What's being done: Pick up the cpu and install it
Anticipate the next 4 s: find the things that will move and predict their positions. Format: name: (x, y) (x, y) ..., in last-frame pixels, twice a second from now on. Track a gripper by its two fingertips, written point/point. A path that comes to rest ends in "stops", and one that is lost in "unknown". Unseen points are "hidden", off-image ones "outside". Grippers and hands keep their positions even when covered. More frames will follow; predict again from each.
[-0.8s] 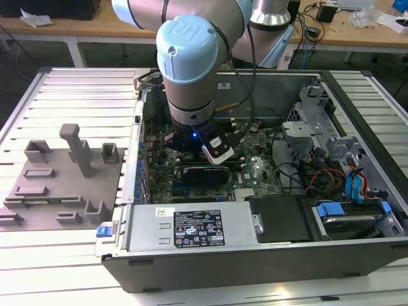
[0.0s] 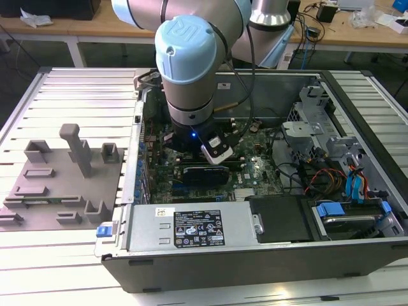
gripper: (196, 156)/(196, 156) (196, 152)/(196, 152) (197, 150)/(197, 150) (202, 150)/(201, 150) (211, 148)/(211, 148) (213, 144)/(213, 144) (216, 141)/(215, 141) stops

